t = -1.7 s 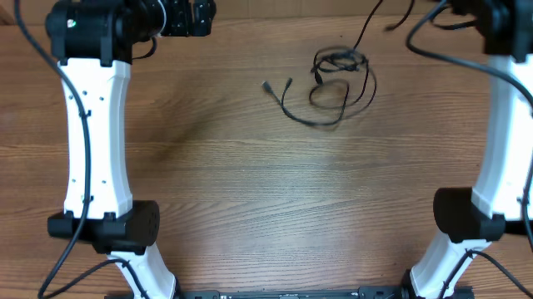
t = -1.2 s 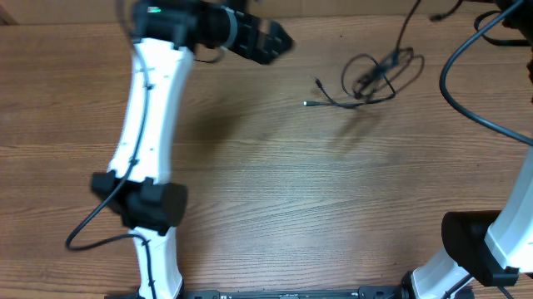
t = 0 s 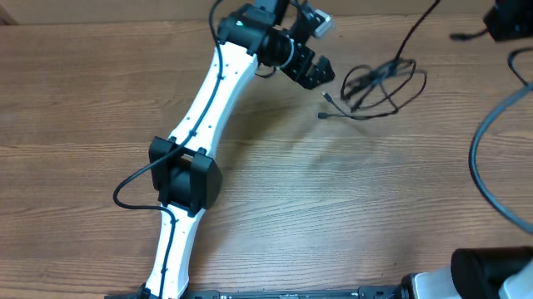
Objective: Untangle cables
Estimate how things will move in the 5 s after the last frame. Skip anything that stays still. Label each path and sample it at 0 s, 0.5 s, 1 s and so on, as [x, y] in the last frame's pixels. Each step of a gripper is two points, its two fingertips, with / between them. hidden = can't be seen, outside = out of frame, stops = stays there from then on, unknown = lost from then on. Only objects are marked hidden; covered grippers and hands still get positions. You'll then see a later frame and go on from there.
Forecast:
short black USB cable: [369, 98] [361, 116] [354, 131] [355, 132] [356, 133] [341, 123] [322, 111] [297, 98] [249, 84] [201, 69] [184, 60]
black cable with silver plugs: [398, 60] [394, 67] [392, 73] [394, 75] [396, 76] [397, 70] [398, 63] [399, 56] [402, 56] [406, 55] [410, 65]
black cable with black plugs: [383, 89] [374, 103] [368, 115] [369, 117] [371, 118] [367, 104] [361, 85] [353, 69] [338, 59] [322, 49] [311, 52]
robot's left gripper: [307, 56]/[332, 76] [331, 73]/[347, 88] [353, 111]/[365, 123] [325, 98]/[343, 111] [310, 94]/[324, 99] [343, 122]/[353, 132] [348, 114]/[348, 114] [266, 77]/[266, 77] [195, 72]/[195, 72] [131, 26]/[131, 26] [136, 6]/[136, 6]

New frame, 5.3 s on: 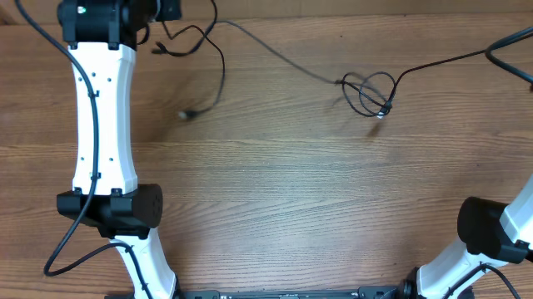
short black USB cable: [201, 60] [217, 58] [234, 56] [248, 51] [252, 58] [252, 60] [253, 58] [254, 57] [221, 56] [212, 52] [214, 59]
black cable with silver plugs: [412, 80] [409, 93] [406, 106] [404, 114] [404, 114] [404, 114] [404, 115] [404, 115] [405, 114] [406, 119] [406, 122]
black cable with black plugs: [308, 65] [313, 69] [318, 74] [322, 76] [322, 78] [324, 78] [330, 82] [336, 86] [353, 81] [368, 74] [368, 75]
robot's right gripper: outside [515, 10]/[516, 11] outside/[497, 17] [368, 3]/[407, 19] [324, 44]/[356, 30] [294, 65]/[313, 46] [281, 53]/[283, 50] [307, 25]/[307, 25] [380, 13]/[380, 13] [417, 3]/[417, 3] [414, 4]/[414, 4]

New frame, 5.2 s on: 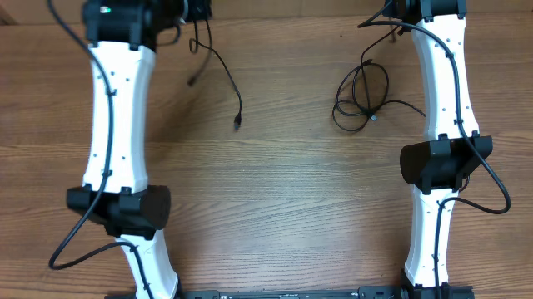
short black USB cable: [216, 63] [216, 88] [214, 98] [210, 104] stops
black cable with silver plugs: [406, 122] [406, 122] [408, 123] [411, 124] [431, 128] [435, 137] [435, 143] [395, 118] [345, 92] [333, 89] [336, 86]
black cable with black plugs: [367, 76] [367, 76] [376, 75] [388, 74] [420, 65] [424, 66] [421, 68] [413, 44] [402, 35] [412, 42] [420, 45]
robot's left gripper: outside [230, 78]/[230, 78] [225, 77]/[261, 73] outside [316, 56]/[345, 69] [368, 107]/[380, 120] [391, 126]/[394, 131] [361, 106]/[361, 106] [278, 72]/[278, 72] [269, 72]/[270, 72] [284, 59]/[284, 59]
robot's right gripper: [413, 4]/[413, 4] [413, 11]/[413, 11] [413, 13]/[413, 13] outside outside outside outside outside outside outside outside

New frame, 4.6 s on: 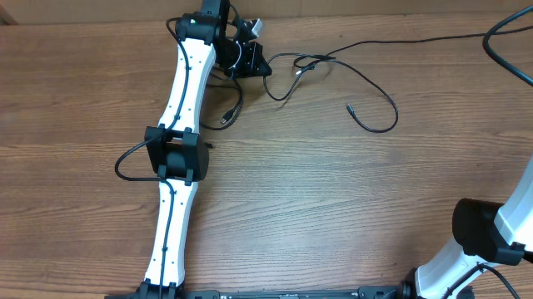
black cable with silver plugs: [333, 89] [337, 85] [339, 81] [340, 75] [339, 71] [339, 68] [339, 67] [284, 54] [259, 62] [232, 63] [224, 64]
black cable with black plugs: [415, 43] [421, 45] [428, 54] [438, 69] [448, 77] stops
robot's left gripper: [272, 72]/[272, 72] [286, 56]/[286, 56] [288, 52]/[288, 52] [289, 43]/[290, 43] [286, 38]/[287, 38] [285, 34]/[285, 34] [284, 23]/[284, 23] outside outside outside outside
robot's right gripper: outside outside outside outside outside [512, 34]/[525, 78] [402, 15]/[428, 46] [402, 23]/[431, 49] [374, 31]/[399, 61] [318, 55]/[341, 82] [301, 39]/[321, 65]

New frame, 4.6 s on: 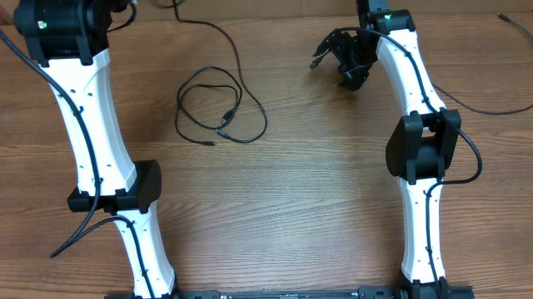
black cable with silver plugs: [227, 63] [223, 64] [220, 65] stops
black cable with black plugs: [450, 79] [450, 79] [450, 79] [450, 79] [450, 79] [450, 79] [450, 79] [450, 79] [450, 76] [483, 72] [512, 81]
robot's right gripper: [316, 57]/[338, 83] [300, 37]/[320, 64] [302, 46]/[320, 71] [306, 59]/[323, 82] [309, 49]/[323, 68] [306, 48]/[319, 64] [303, 49]/[316, 64] [306, 55]/[315, 66] [312, 63]/[312, 63] [378, 62]/[379, 62] [512, 56]/[512, 56]

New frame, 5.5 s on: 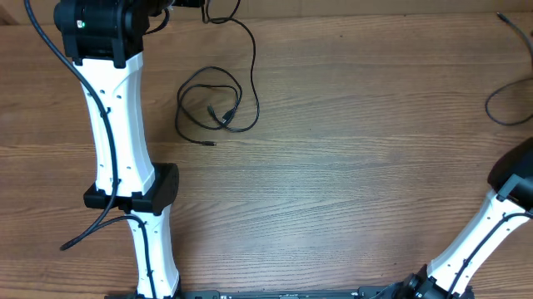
black cable with silver plugs: [235, 63] [233, 63] [225, 63] [218, 63] [210, 63] [242, 60] [247, 68] [252, 58] [266, 52] [395, 83] [507, 110]
black cable with black plugs: [516, 76] [513, 71] [512, 70] stops
robot's right gripper: outside [521, 30]/[522, 30] [500, 31]/[521, 61] [394, 12]/[427, 31] [274, 52]/[308, 45] [251, 53]/[278, 38] [255, 42]/[255, 42] [253, 35]/[253, 35] [311, 3]/[311, 3] outside outside

